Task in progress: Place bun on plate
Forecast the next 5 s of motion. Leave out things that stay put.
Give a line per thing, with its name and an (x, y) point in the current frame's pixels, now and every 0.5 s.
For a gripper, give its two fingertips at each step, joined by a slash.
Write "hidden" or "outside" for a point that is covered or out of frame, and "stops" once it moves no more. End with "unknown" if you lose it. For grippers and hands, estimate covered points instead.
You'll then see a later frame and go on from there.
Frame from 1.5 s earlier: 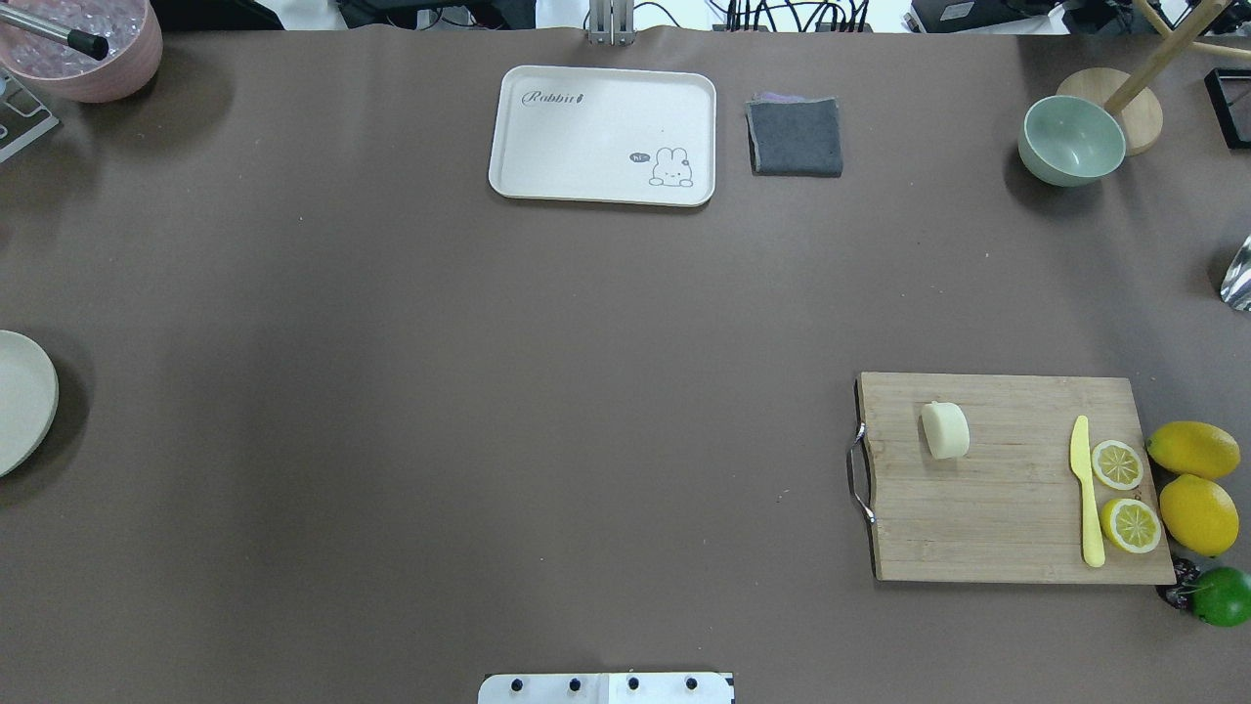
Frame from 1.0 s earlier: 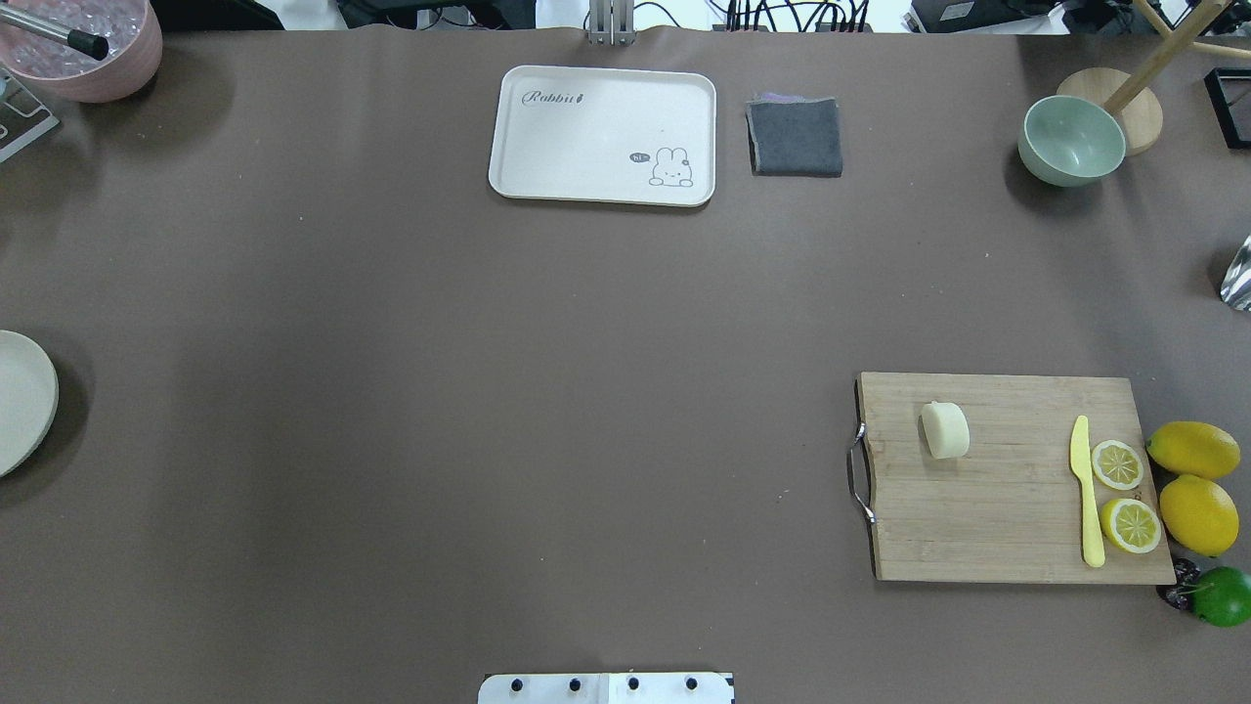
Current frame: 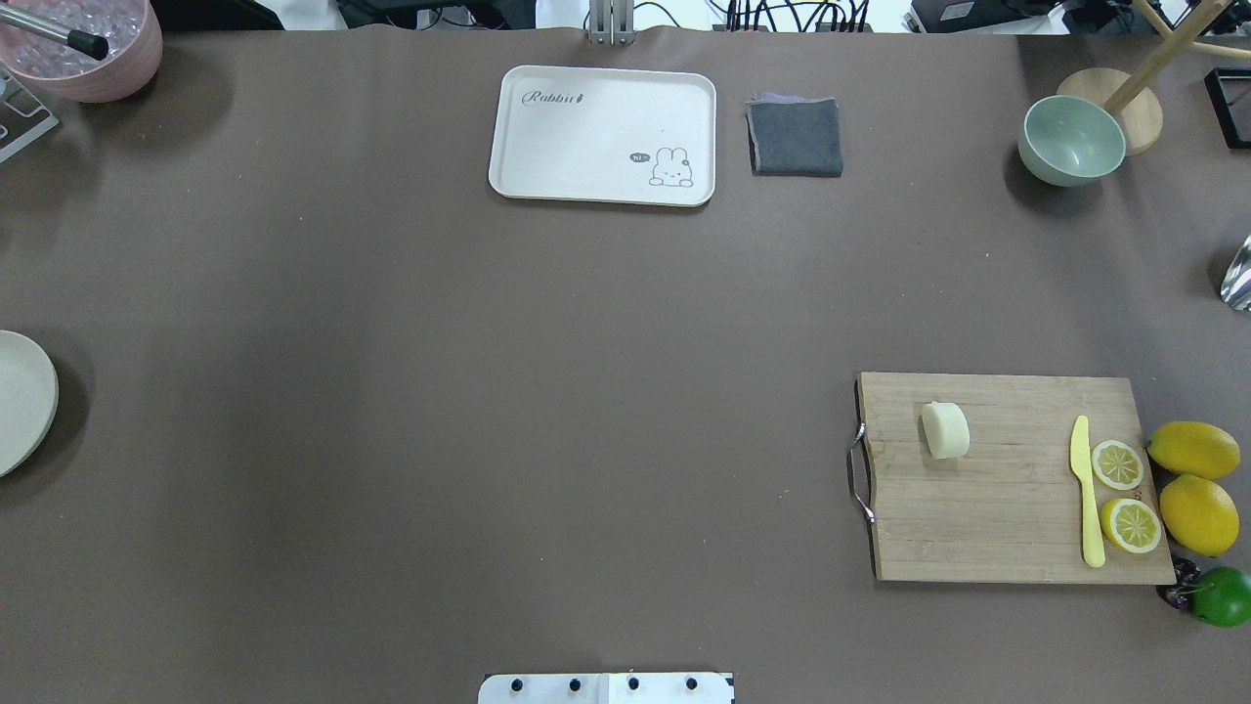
round cream plate: (0, 407) (0, 407) (0, 407) (0, 407) (0, 407) (0, 407) (0, 407) (0, 407) (5, 399) (22, 380) (76, 330)
robot's right gripper: outside (1234, 81)/outside (1221, 76)/outside (1219, 73)/outside (1217, 74)/outside (1217, 68)/outside (1221, 58)/outside (1220, 52)/outside (1221, 48)/outside (1211, 45)/outside (1190, 60)/outside

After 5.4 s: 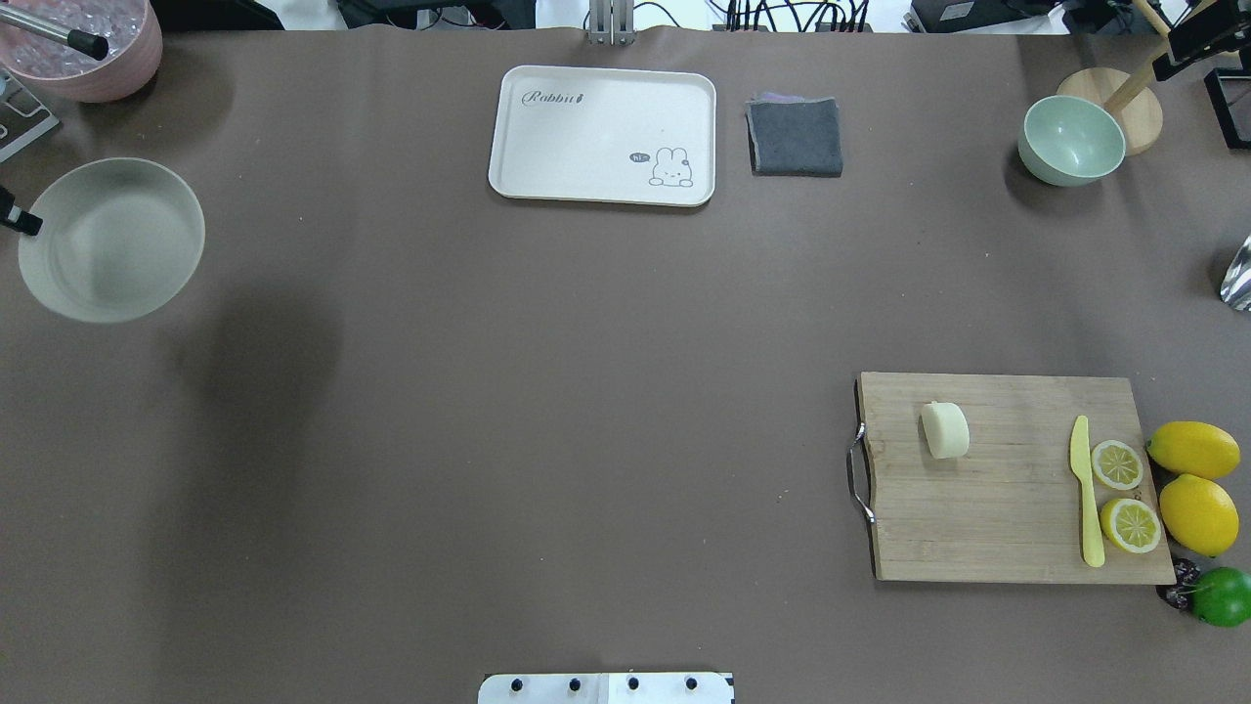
round cream plate: (111, 241) (184, 175) (331, 172) (499, 262) (547, 314) (589, 364) (611, 370) stops
robot's left gripper: (31, 230)/(33, 230) (91, 171)/(94, 171) (247, 176)/(250, 175) (417, 262)/(420, 262) (500, 341)/(503, 341) (525, 370)/(529, 370) (504, 342)/(545, 345) (408, 234)/(475, 234) (285, 154)/(353, 160) (203, 114)/(273, 122) (182, 106)/(252, 116)
robot's right gripper: (1166, 72)/(1247, 60) (1142, 86)/(1222, 73) (1138, 87)/(1217, 75) (1142, 90)/(1221, 78) (1147, 94)/(1226, 82) (1151, 113)/(1228, 102) (1139, 122)/(1212, 114) (1095, 142)/(1164, 132) (1055, 193)/(1119, 185) (989, 257)/(1059, 253) (955, 330)/(1027, 319)

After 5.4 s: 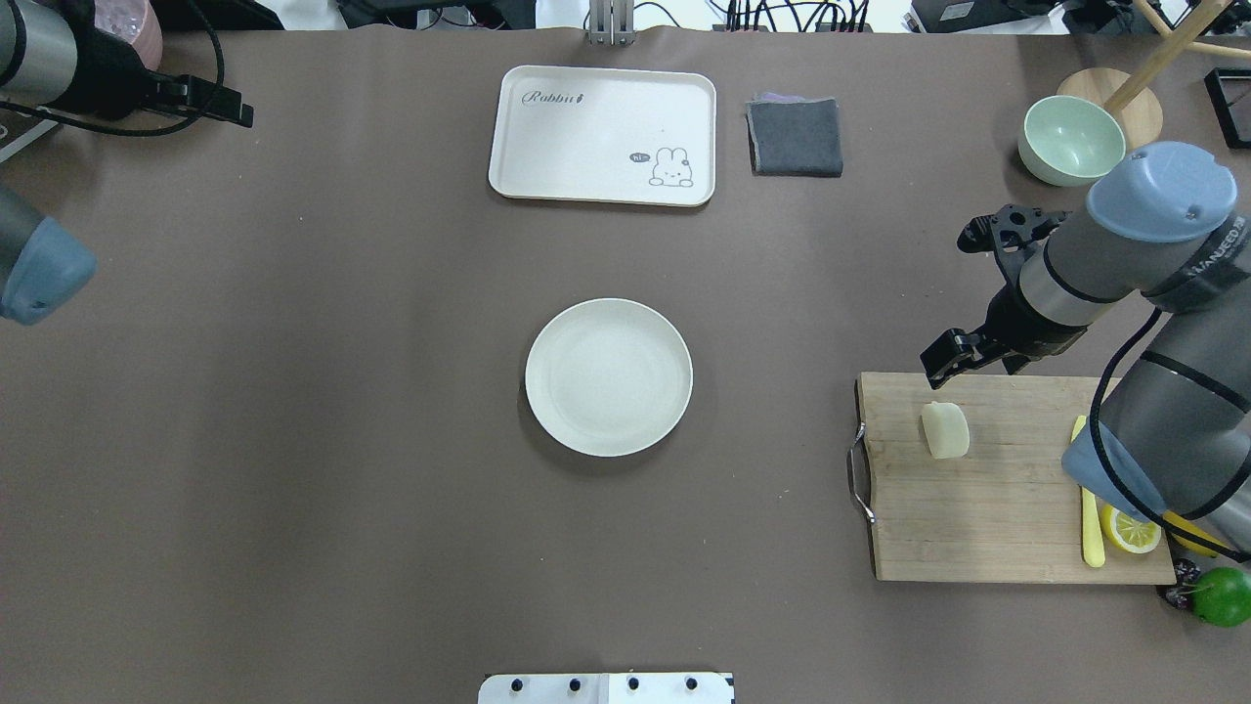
small white bun: (946, 430) (946, 430) (946, 430) (947, 430) (952, 431) (934, 399) (863, 355) (755, 326) (648, 298) (622, 332) (585, 364)
robot's left gripper: (178, 107)/(248, 117) (186, 103)/(256, 114) (199, 105)/(269, 116) (214, 112)/(284, 125) (224, 115)/(293, 129) (229, 113)/(300, 126) (232, 116)/(302, 129) (232, 119)/(301, 131) (234, 113)/(304, 125) (226, 96)/(296, 108) (213, 63)/(285, 75)
robot's right gripper: (938, 381)/(1009, 368) (917, 411)/(988, 397) (919, 422)/(987, 408) (927, 429)/(994, 414) (944, 435)/(974, 428) (945, 415)/(953, 413) (846, 320)/(854, 318) (727, 256)/(733, 254) (647, 291)/(653, 288) (616, 334)/(624, 330) (588, 352)/(637, 330)

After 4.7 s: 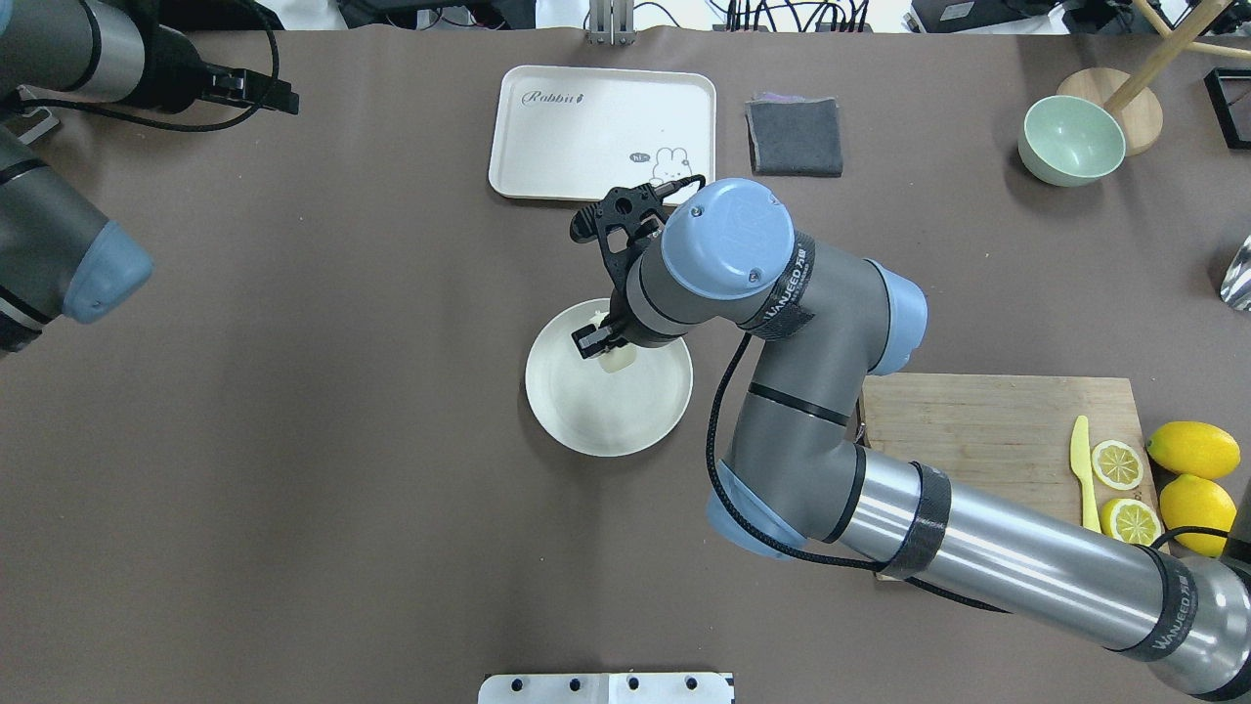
small white bun: (612, 346) (574, 371) stops
robot's left gripper: (224, 91)/(294, 102) (188, 40)/(262, 47) outside outside outside outside outside outside outside outside outside
robot's right gripper: (607, 344)/(628, 334) (580, 351)/(642, 324) (617, 282)/(689, 259) (775, 190)/(846, 168) (973, 135)/(1042, 101) (1106, 95)/(1180, 60) (1217, 82)/outside outside outside outside outside

